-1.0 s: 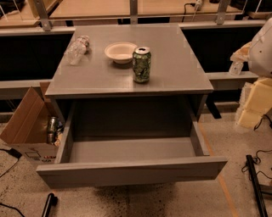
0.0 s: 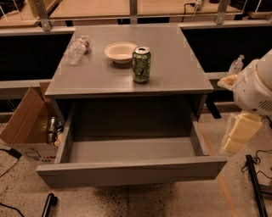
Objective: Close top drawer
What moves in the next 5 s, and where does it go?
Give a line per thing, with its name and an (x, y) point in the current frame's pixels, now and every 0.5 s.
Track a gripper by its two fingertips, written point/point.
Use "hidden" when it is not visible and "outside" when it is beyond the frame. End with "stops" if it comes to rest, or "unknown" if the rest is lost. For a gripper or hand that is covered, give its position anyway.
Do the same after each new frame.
gray top drawer: (132, 142) (132, 142) (132, 142) (132, 142) (132, 142) (132, 142) (132, 142) (132, 142) (132, 142) (131, 136) (130, 128)
robot gripper: (218, 84)/(226, 153) (203, 112)/(207, 156) (198, 135)/(197, 140) (192, 143)/(191, 148) (190, 147)/(189, 151) (178, 160)/(178, 165) (175, 169)/(175, 173) (173, 173)/(173, 178) (169, 173)/(169, 178) (166, 161)/(165, 165) (165, 147)/(164, 152)

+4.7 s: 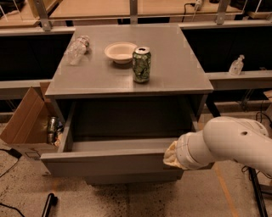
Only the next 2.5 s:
gray top drawer: (131, 133) (130, 125) (130, 116) (129, 109) (128, 106) (128, 106)
robot gripper: (164, 157)/(164, 161) (165, 143)/(164, 147) (165, 129)/(164, 132) (165, 116)/(164, 120) (162, 113)/(161, 117) (162, 113)/(161, 117)

